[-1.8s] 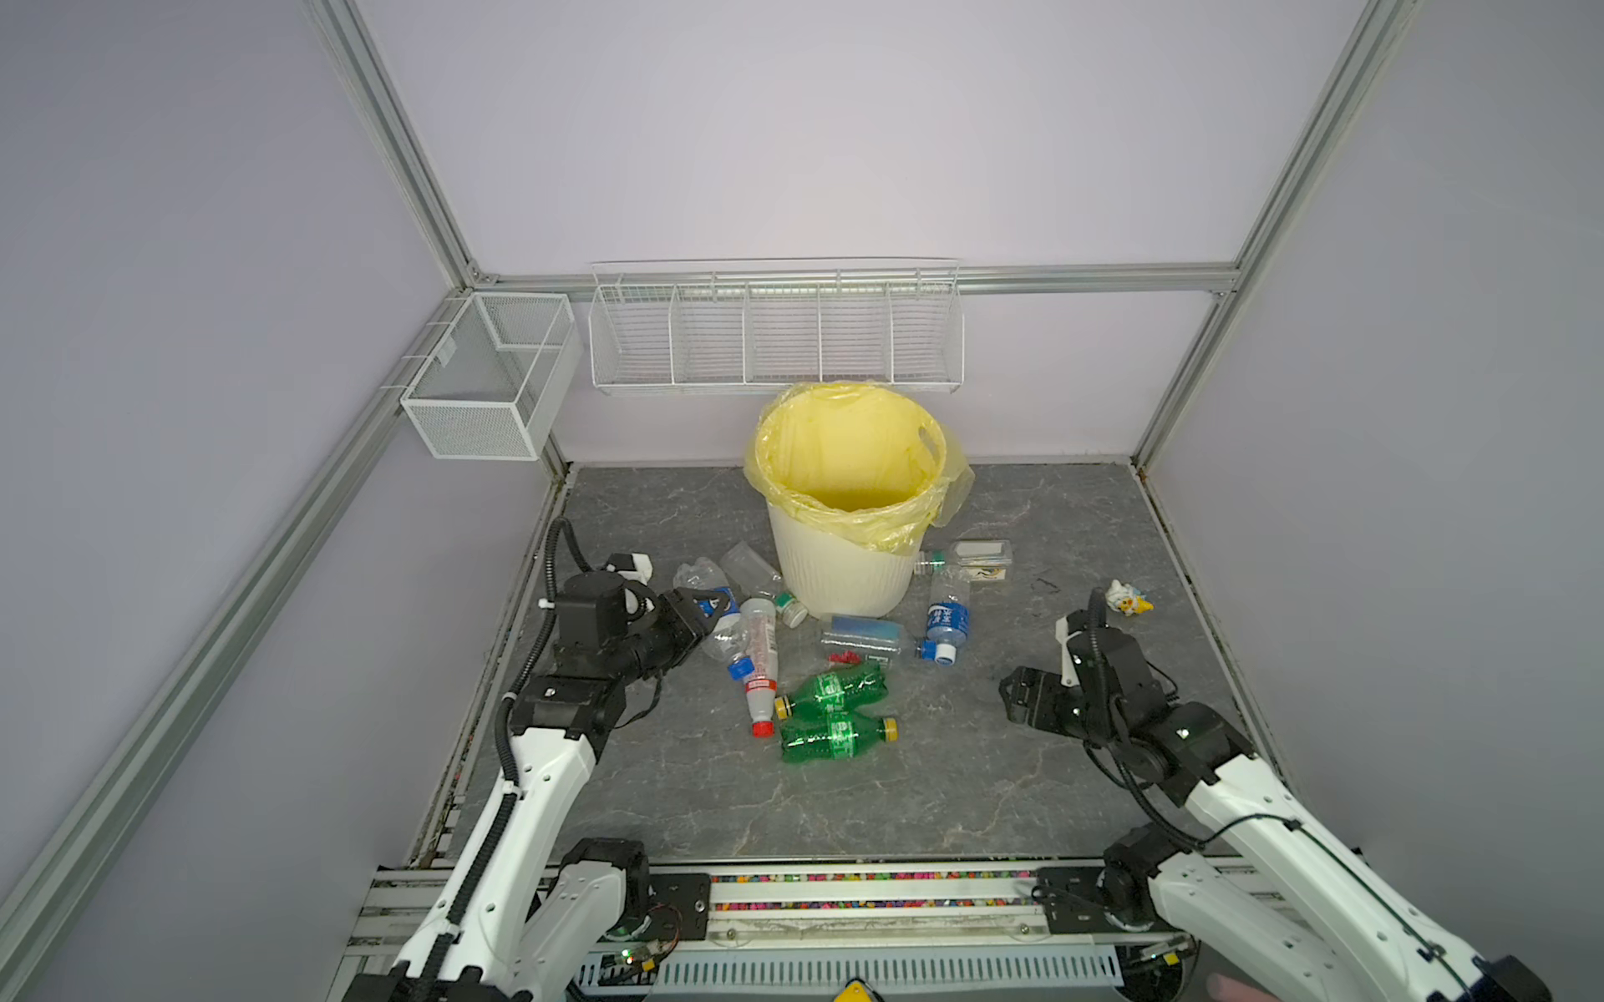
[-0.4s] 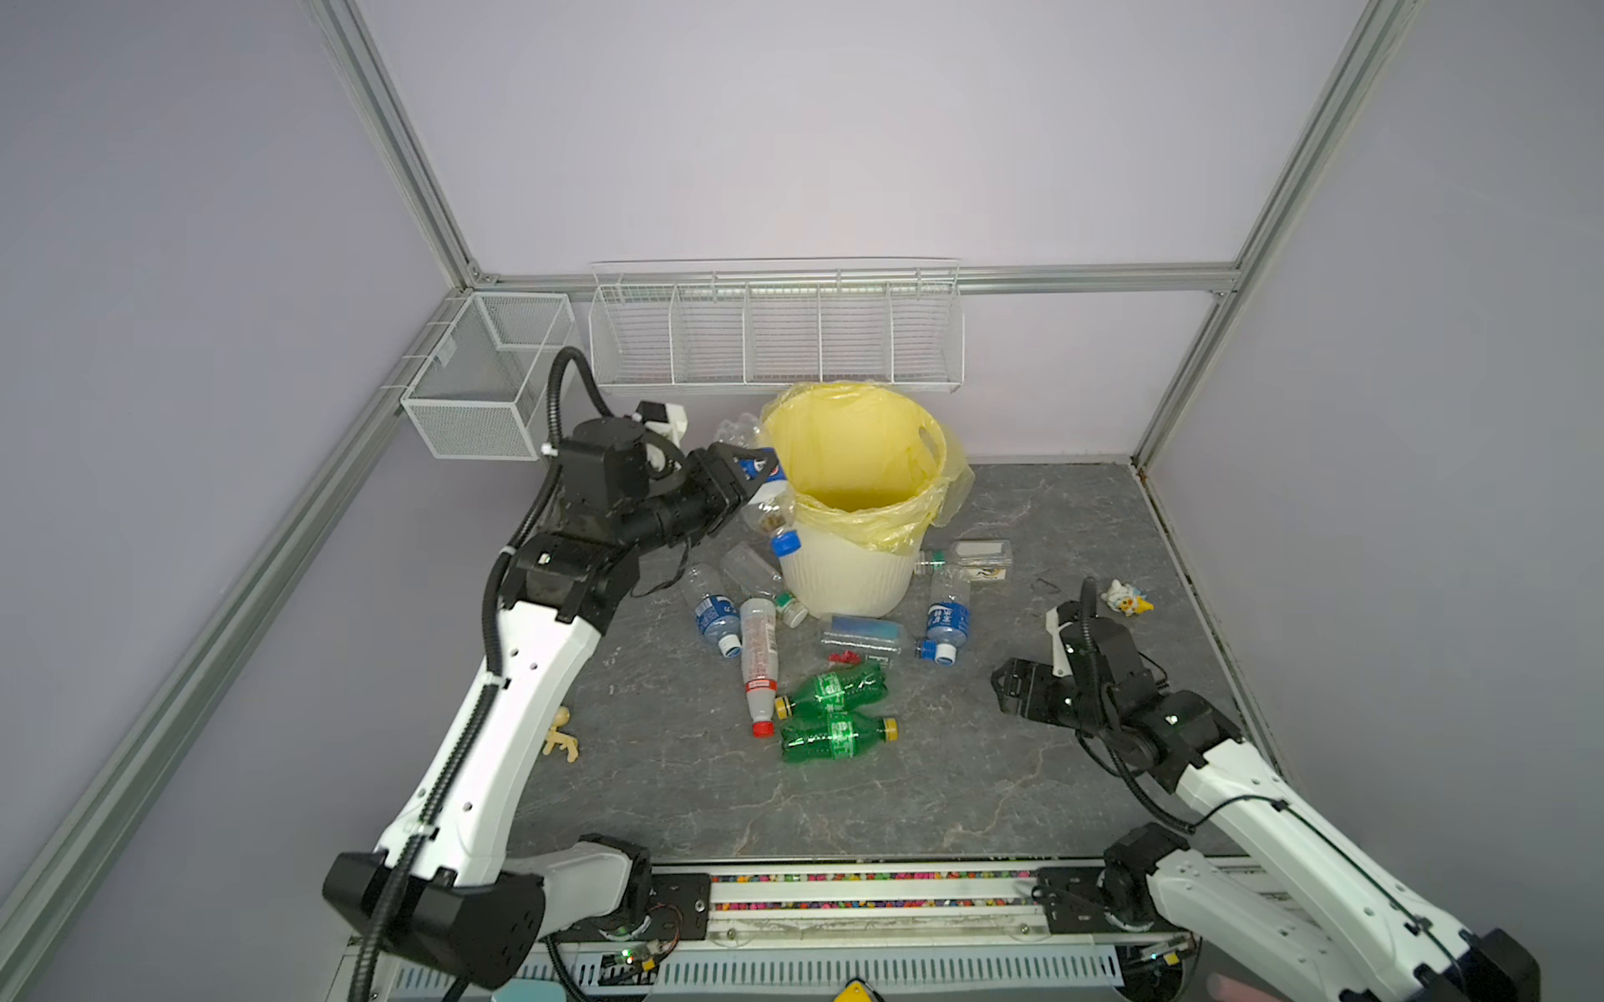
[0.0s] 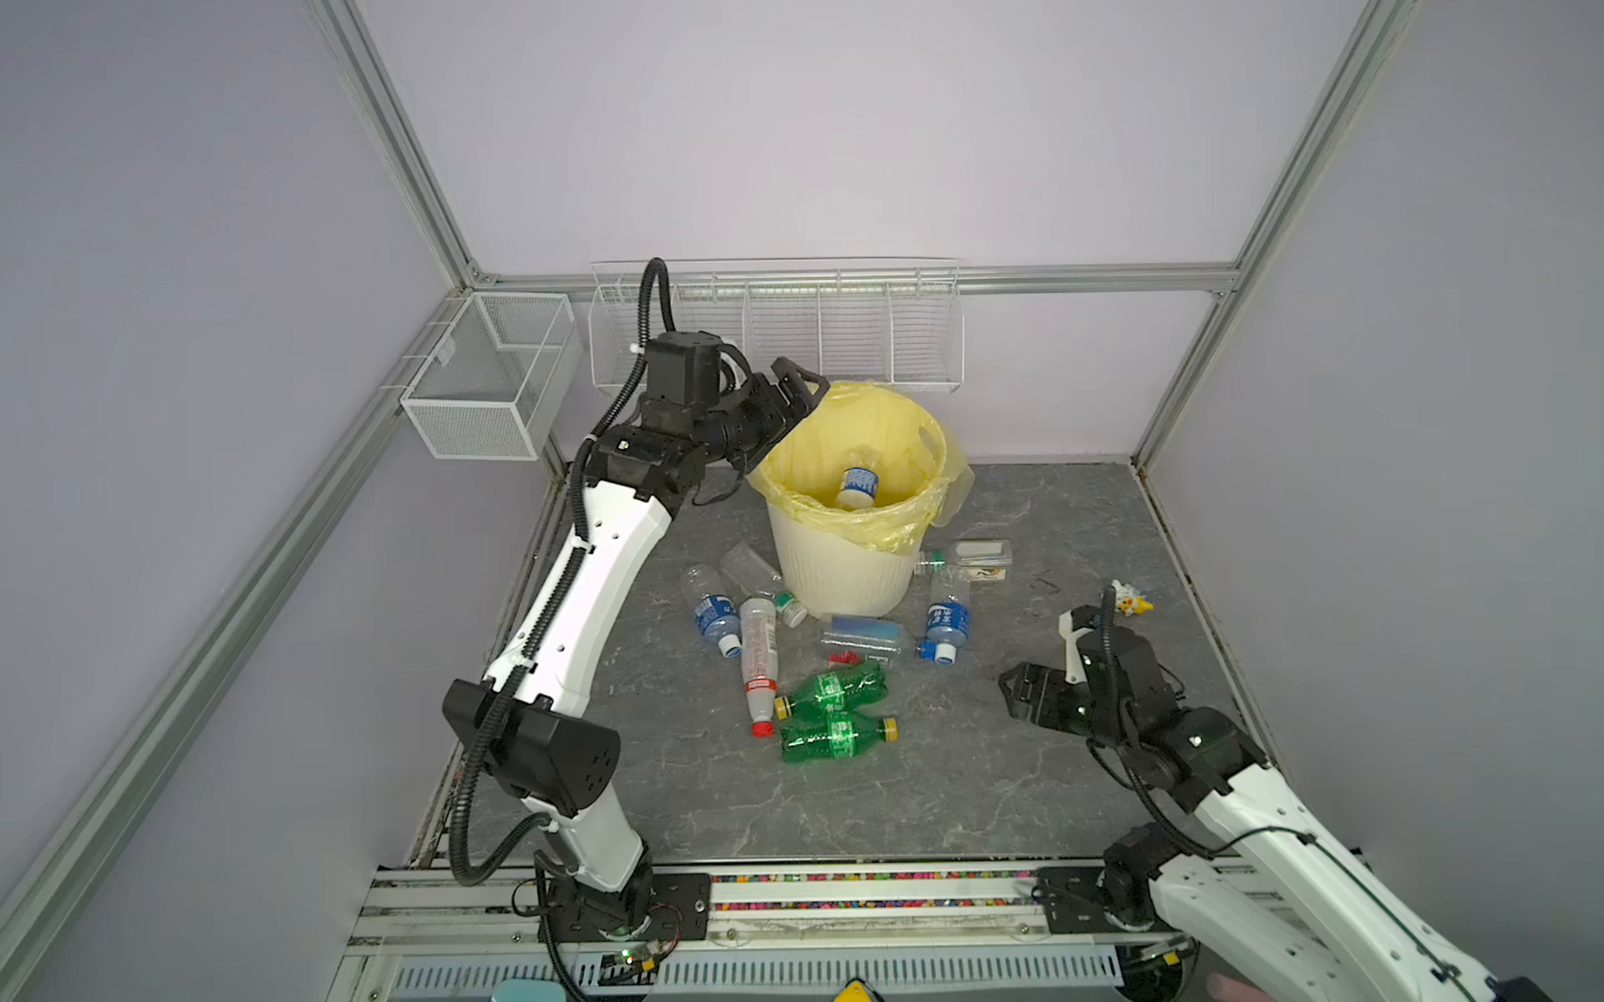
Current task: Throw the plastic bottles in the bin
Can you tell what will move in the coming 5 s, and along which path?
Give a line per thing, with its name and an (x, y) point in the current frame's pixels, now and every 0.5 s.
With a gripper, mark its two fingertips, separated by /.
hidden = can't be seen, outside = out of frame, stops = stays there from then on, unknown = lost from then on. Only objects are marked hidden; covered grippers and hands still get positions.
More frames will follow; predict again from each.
left gripper: (799, 363)/(830, 386) (762, 429)/(785, 448) (756, 515)/(768, 533) (754, 578)/(759, 601) (752, 601)/(757, 624) (746, 615)/(751, 642) (742, 623)/(747, 649) (730, 634)/(738, 661) (722, 646)/(732, 674) stops
right gripper: (1000, 676)/(1010, 711) (1007, 681)/(1017, 718) (996, 675)/(1005, 711) (981, 662)/(987, 694) (960, 629)/(960, 659) (941, 597)/(941, 630) (934, 591)/(934, 623) (930, 589)/(931, 622) (932, 591)/(935, 624) (935, 594)/(940, 621) (945, 586)/(952, 616)

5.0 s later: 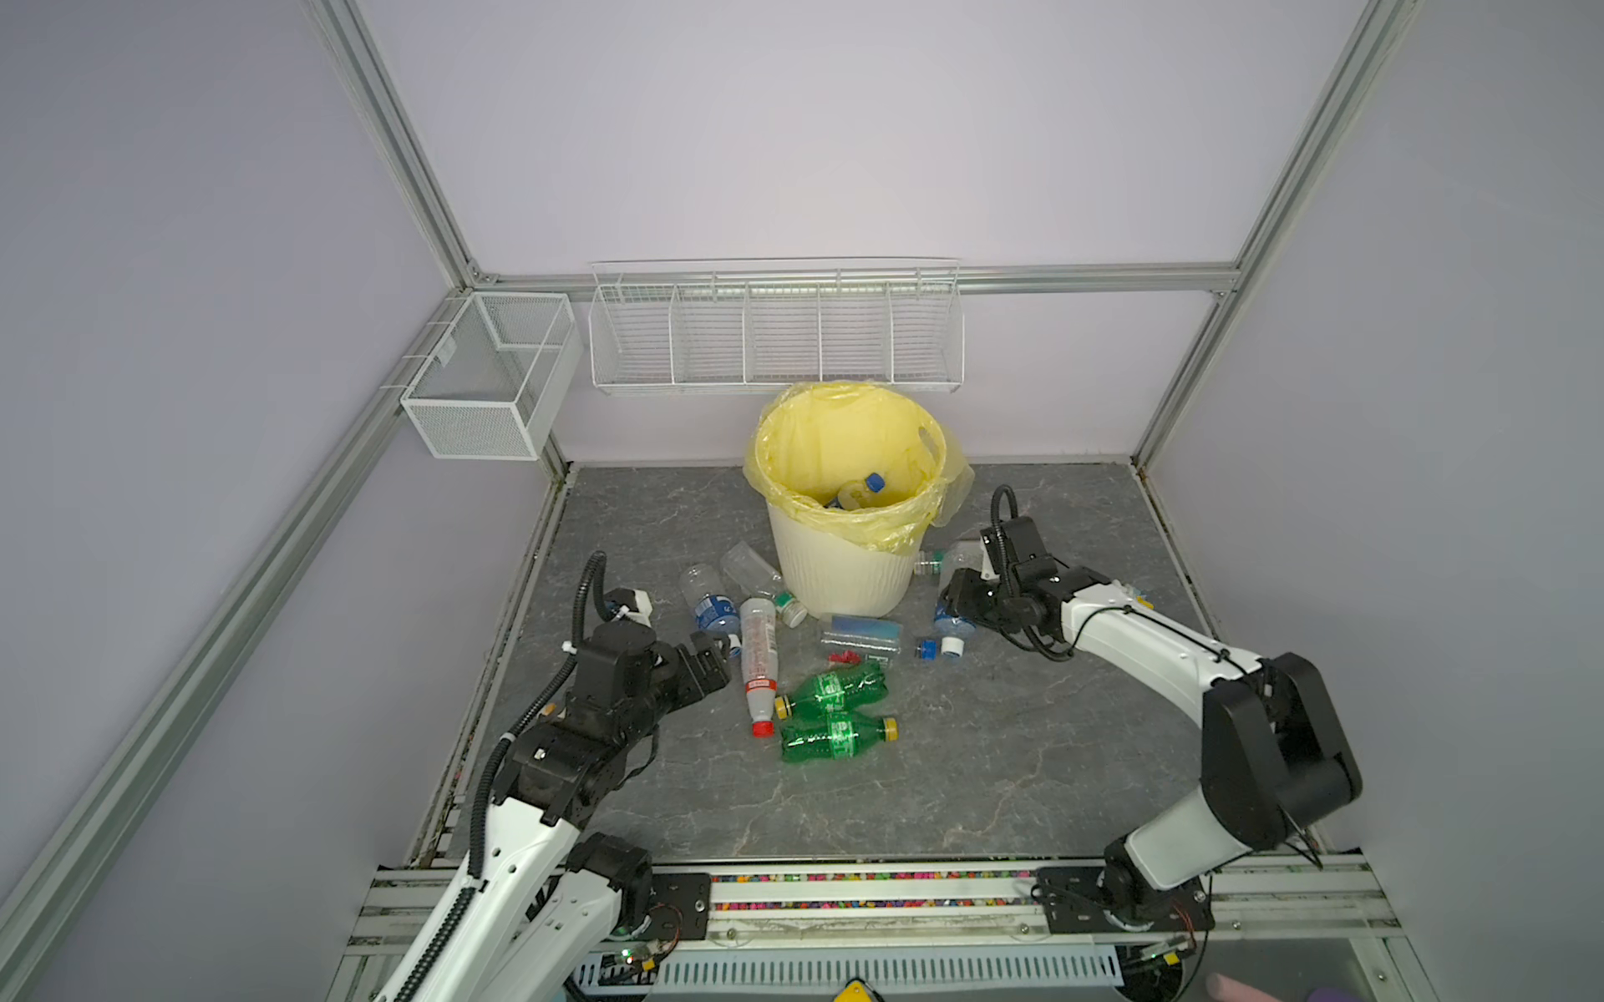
blue-label bottle with white cap: (960, 604) (975, 609) (998, 619) (1017, 619) (1025, 594) (979, 505) (882, 416) (849, 461) (830, 488) stops
left gripper: (719, 641)/(729, 671) (724, 639)/(734, 666) (729, 634)/(739, 661) (733, 631)/(742, 659) (737, 631)/(744, 659) (738, 633)/(746, 660) (734, 636)/(744, 661) (741, 638)/(748, 664) (750, 641)/(753, 668) (764, 646)/(762, 674) (796, 666)/(791, 696)
right gripper: (945, 586)/(952, 616) (962, 594)/(970, 624) (982, 609)/(995, 639) (999, 615)/(1012, 648) (1007, 599)/(1020, 634) (964, 496)/(981, 531) (875, 378)/(897, 413) (908, 466)/(932, 501) (935, 536)/(960, 572) (955, 579)/(980, 616) (967, 616)/(989, 654)

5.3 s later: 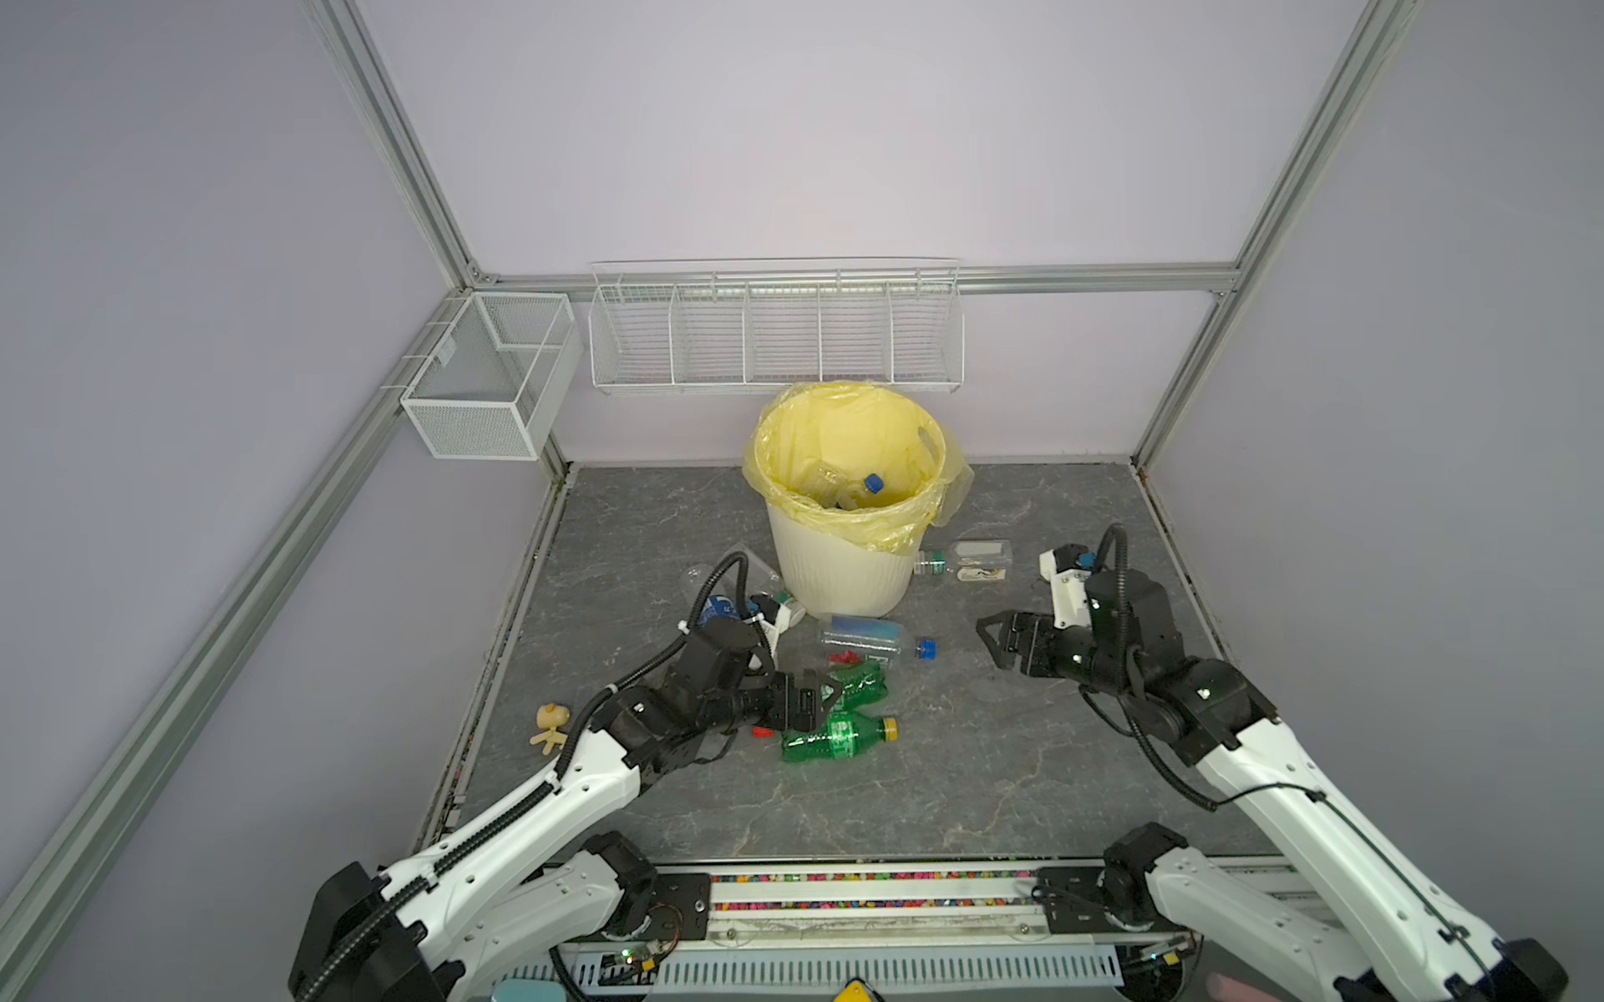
green bottle with yellow cap: (835, 736) (835, 736) (835, 736) (837, 742) (837, 757) (838, 771) (840, 777) (838, 777) (838, 776) (841, 768) (845, 753)
left gripper: (825, 689)/(819, 721) (847, 703)/(836, 736) (862, 712)/(850, 747) (875, 728)/(856, 767) (880, 743)/(858, 785) (881, 754)/(860, 798) (883, 756)/(865, 798) (878, 761)/(860, 805) (861, 760)/(856, 804) (845, 749)/(860, 790) (843, 735)/(867, 772)
right gripper: (977, 624)/(1000, 666) (982, 632)/(1004, 675) (985, 642)/(1009, 684) (985, 648)/(1008, 690) (990, 650)/(1013, 694) (996, 652)/(1019, 697) (1004, 656)/(1024, 701) stops

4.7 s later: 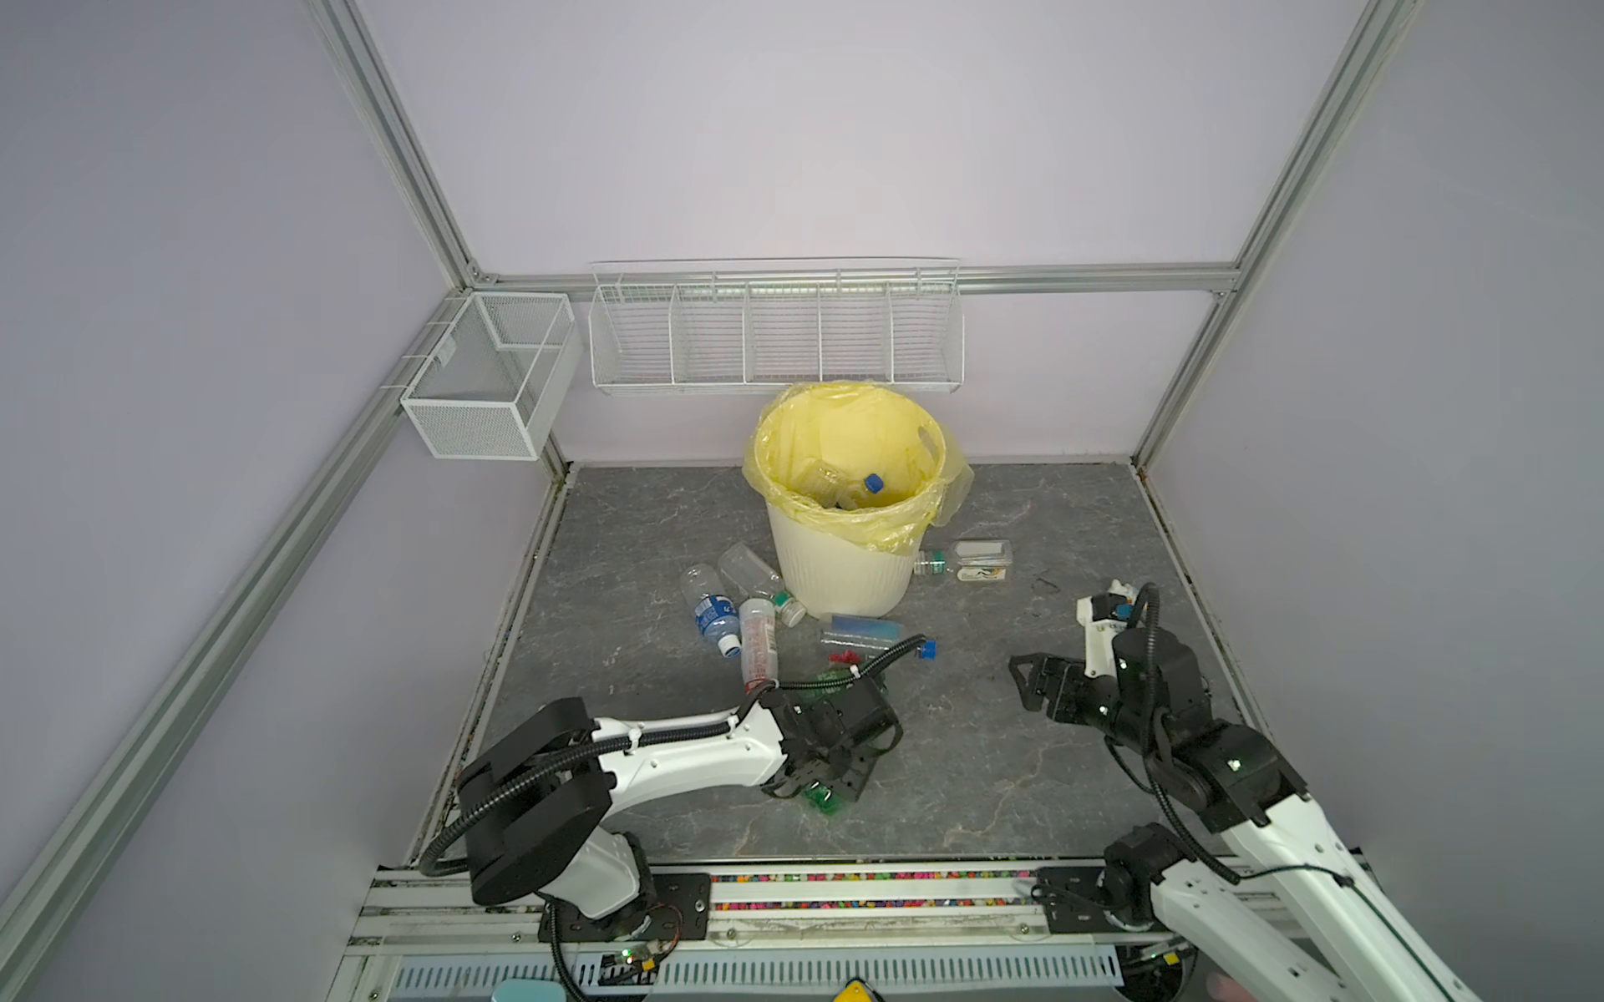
green bottle with yellow cap: (842, 762) (847, 746) (839, 711) (810, 666) (780, 629) (757, 604) (763, 552) (808, 483) (855, 493) stops
left gripper: (845, 744)/(862, 784) (842, 729)/(870, 764) (826, 700)/(859, 728) (794, 669)/(831, 689) (762, 644)/(805, 659) (739, 629)/(785, 639) (753, 565)/(795, 579) (800, 440)/(830, 463) (825, 395)/(847, 415) (804, 454)/(823, 473) (782, 514)/(799, 531)
right gripper: (1010, 659)/(1028, 706) (1012, 661)/(1028, 709) (1006, 663)/(1021, 705) (999, 659)/(1014, 698) (1000, 654)/(1015, 693) (1004, 651)/(1021, 692) (1007, 652)/(1025, 697) (1012, 658)/(1030, 706) (1013, 662)/(1032, 708) (1000, 640)/(1015, 680) (987, 619)/(998, 651)

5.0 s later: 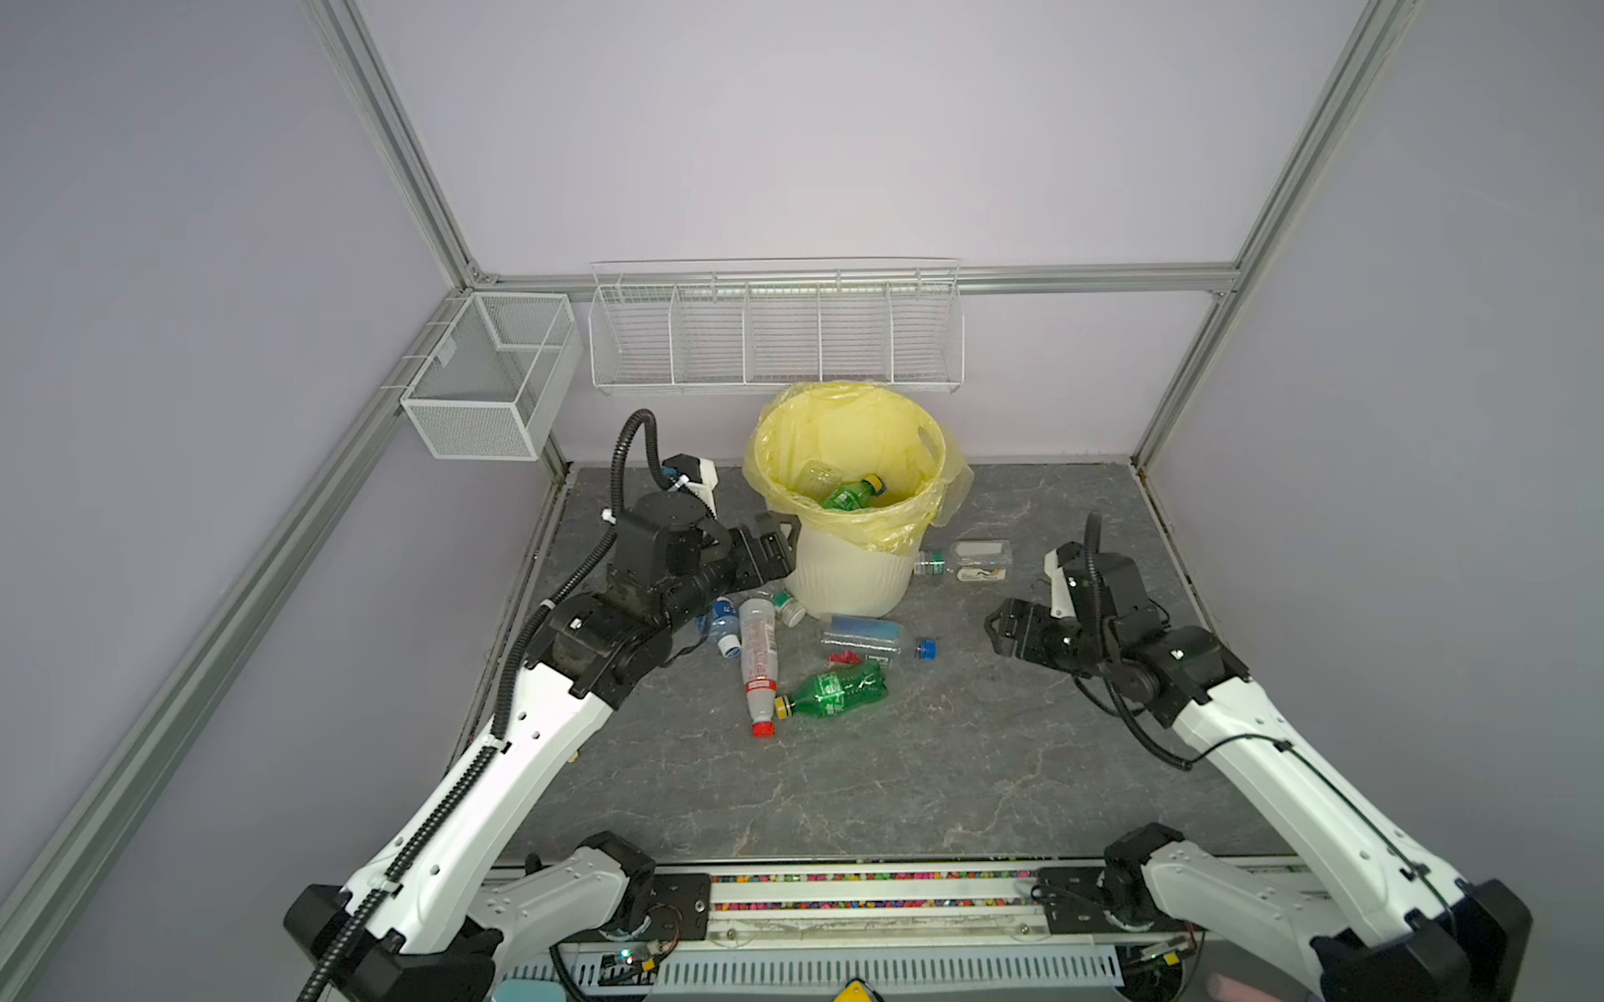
clear bottle with green band: (965, 561) (965, 561) (965, 561) (965, 561) (965, 561) (965, 561) (964, 562) (963, 567) (967, 586) (980, 595) (996, 626)
left gripper: (782, 514)/(799, 531) (777, 574)/(785, 599) (767, 614)/(772, 641) (759, 631)/(764, 661) (759, 638)/(762, 670) (763, 641)/(765, 674) (768, 641)/(770, 673) (772, 638)/(772, 670) (774, 634)/(774, 666) (770, 634)/(772, 666) (757, 638)/(760, 672)
right gripper: (987, 619)/(998, 651) (993, 574)/(985, 606) (985, 549)/(972, 579) (977, 541)/(1002, 579) (971, 529)/(994, 570) (961, 529)/(983, 576) (955, 523)/(978, 575) (958, 532)/(982, 581) (975, 551)/(995, 594) (983, 557)/(1010, 596) (995, 583)/(1023, 618)

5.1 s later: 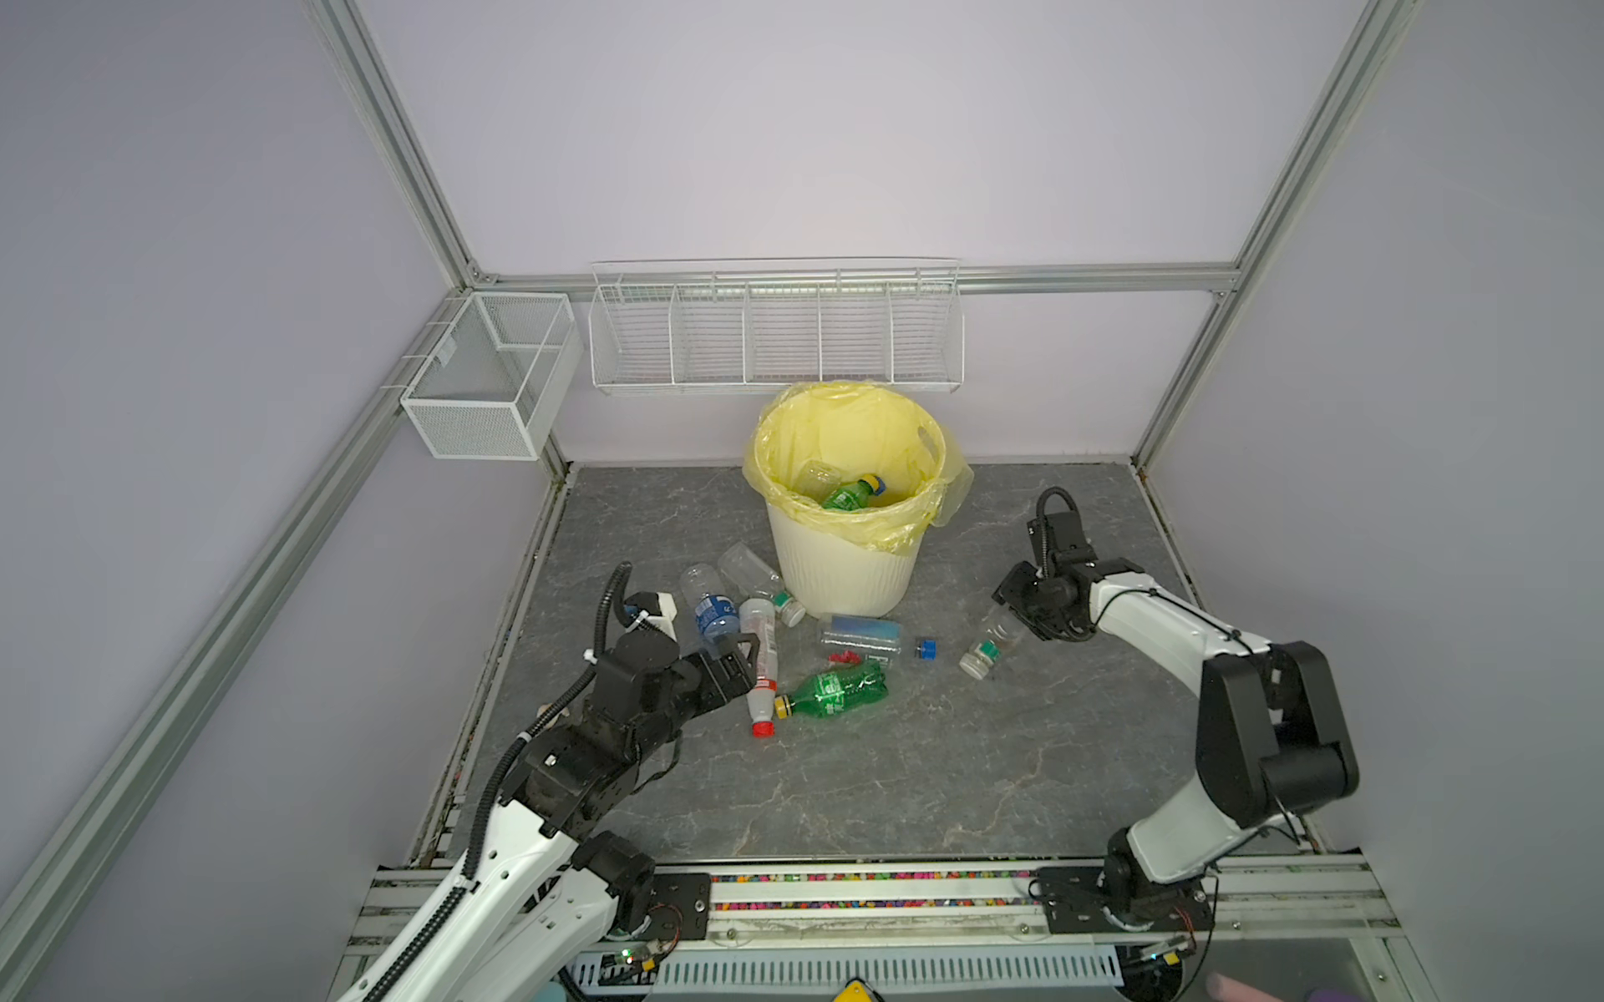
clear bottle with green band: (1000, 634) (1023, 634) (1039, 646) (1035, 652) (1028, 641) (1003, 584) (979, 528) (955, 471) (915, 486) (875, 501) (867, 504)
right gripper: (998, 589)/(1025, 624) (1015, 590)/(1039, 626) (1023, 603)/(1047, 644) (1017, 610)/(1044, 653) (1012, 594)/(1043, 639) (990, 534)/(1020, 579) (967, 475)/(997, 520) (945, 416)/(975, 461) (956, 432)/(982, 478) (968, 448)/(989, 495) (970, 504)/(990, 548)

